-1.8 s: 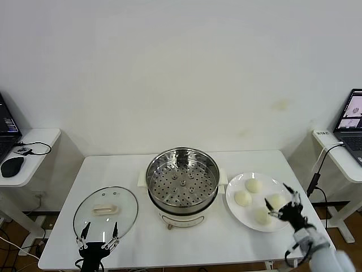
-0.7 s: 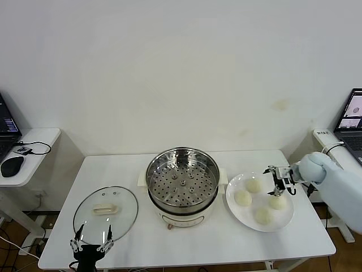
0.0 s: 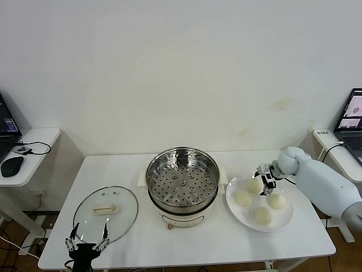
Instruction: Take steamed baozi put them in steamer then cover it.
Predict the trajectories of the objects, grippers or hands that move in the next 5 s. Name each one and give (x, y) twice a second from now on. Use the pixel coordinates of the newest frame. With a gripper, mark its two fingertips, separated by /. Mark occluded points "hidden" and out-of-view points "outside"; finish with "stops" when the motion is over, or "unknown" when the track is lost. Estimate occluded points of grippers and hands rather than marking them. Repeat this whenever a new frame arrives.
white baozi: (254, 185) (254, 184) (253, 177) (242, 157) (211, 144) (182, 154) (181, 163) stops
left gripper: (79, 222)/(106, 223) (77, 222)/(105, 223) (78, 221)/(106, 222) (80, 221)/(107, 221) (79, 222)/(106, 222) (75, 223)/(103, 222) (73, 223)/(101, 222) (73, 221)/(101, 220) (73, 219)/(101, 218) (75, 218)/(102, 218) (70, 221)/(98, 220)
right gripper: (260, 195)/(254, 177) (256, 191)/(252, 177) (255, 184)/(251, 171) (244, 163)/(239, 150) (216, 149)/(207, 137) (192, 154)/(176, 146) (190, 163)/(174, 153) (201, 162)/(185, 149) (217, 160)/(201, 143) (258, 182)/(247, 161) (262, 198)/(252, 178)

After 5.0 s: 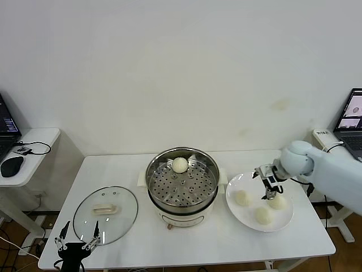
white baozi: (243, 198) (243, 198) (245, 194) (247, 190) (236, 185) (207, 176) (178, 167) (168, 171) (164, 178) stops
left gripper: (70, 221)/(98, 220) (68, 220)/(96, 220) (68, 219)/(97, 219) (69, 218)/(97, 218) (68, 217)/(96, 217) (66, 216)/(94, 216) (64, 216)/(92, 215) (63, 215)/(92, 215) (63, 215)/(92, 215) (66, 216)/(94, 216) (69, 217)/(97, 217)
right gripper: (262, 198)/(252, 178) (252, 206)/(245, 186) (251, 202)/(245, 184) (251, 198)/(245, 182) (239, 193)/(234, 177) (210, 184)/(206, 168) (181, 176)/(177, 159) (176, 175)/(170, 158) (177, 177)/(169, 159) (209, 188)/(200, 169) (248, 202)/(239, 181)

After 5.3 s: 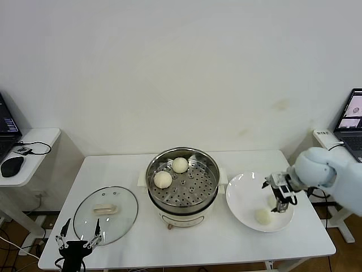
white baozi: (263, 215) (263, 215) (264, 215) (263, 210) (253, 169) (208, 156) (192, 172) (180, 187) (182, 194) stops
left gripper: (71, 218)/(98, 218) (67, 220)/(96, 220) (66, 220)/(94, 220) (66, 219)/(94, 219) (67, 216)/(96, 216) (63, 218)/(92, 217) (62, 218)/(92, 217) (62, 218)/(91, 217) (61, 217)/(90, 216) (61, 214)/(90, 214) (63, 214)/(92, 214)
right gripper: (271, 211)/(262, 188) (272, 222)/(264, 201) (268, 224)/(261, 207) (265, 218)/(261, 202) (255, 177)/(250, 161) (212, 164)/(205, 147) (200, 177)/(187, 163) (191, 187)/(173, 176) (200, 188)/(176, 173) (216, 179)/(197, 159) (245, 191)/(231, 171)

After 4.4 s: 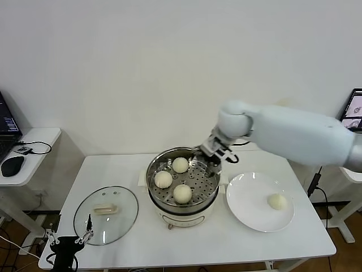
white baozi: (277, 201) (277, 201) (277, 201) (277, 201) (278, 200) (271, 189) (234, 166) (207, 158) (197, 171) (197, 176) (197, 176)
right gripper: (210, 176)/(190, 156) (239, 189)/(224, 169) (268, 201)/(259, 181) (281, 209)/(274, 190) (280, 208)/(275, 191) (273, 197)/(268, 182) (236, 175)/(232, 157) (210, 167)/(206, 148) (200, 180)/(197, 162) (200, 182)/(196, 163) (197, 166)/(201, 146)

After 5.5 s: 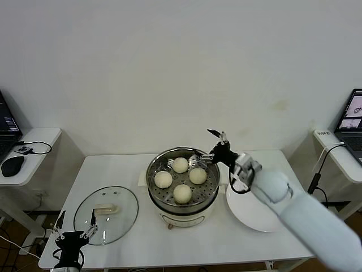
glass lid with cream handle: (106, 215) (106, 215) (106, 215) (106, 215) (105, 215) (104, 214) (97, 210) (87, 193) (104, 177) (137, 170) (167, 171)
left gripper: (65, 210)/(94, 209) (75, 206)/(94, 212) (85, 202)/(95, 215) (93, 195)/(99, 210) (99, 190)/(102, 207) (102, 191)/(102, 201) (95, 188)/(94, 196) (82, 171)/(81, 179) (98, 154)/(97, 162) (133, 146)/(132, 154) (163, 147)/(162, 155)
right gripper: (193, 150)/(207, 129) (239, 174)/(261, 164) (284, 198)/(314, 198) (296, 210)/(327, 212) (296, 214)/(324, 217) (291, 215)/(319, 217) (287, 215)/(314, 217) (280, 214)/(306, 215) (270, 214)/(296, 213) (264, 215)/(289, 213) (262, 219)/(288, 215)

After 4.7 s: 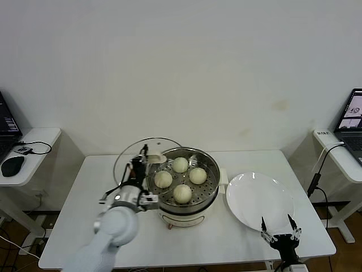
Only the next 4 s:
glass lid with cream handle: (149, 168) (173, 171) (182, 174) stops
left gripper: (147, 144)/(145, 152) (168, 148)/(167, 156) (178, 151)/(177, 159) (180, 153)/(179, 161) (180, 154)/(180, 162) (175, 154)/(177, 167) (160, 161)/(169, 177) (121, 190)/(145, 200) (93, 210)/(120, 211)
right gripper: (262, 216)/(288, 214) (261, 219)/(287, 215) (259, 221)/(285, 216) (258, 222)/(283, 218) (257, 222)/(282, 218) (258, 223)/(282, 218) (257, 224)/(281, 219) (250, 225)/(274, 219) (244, 229)/(269, 223)

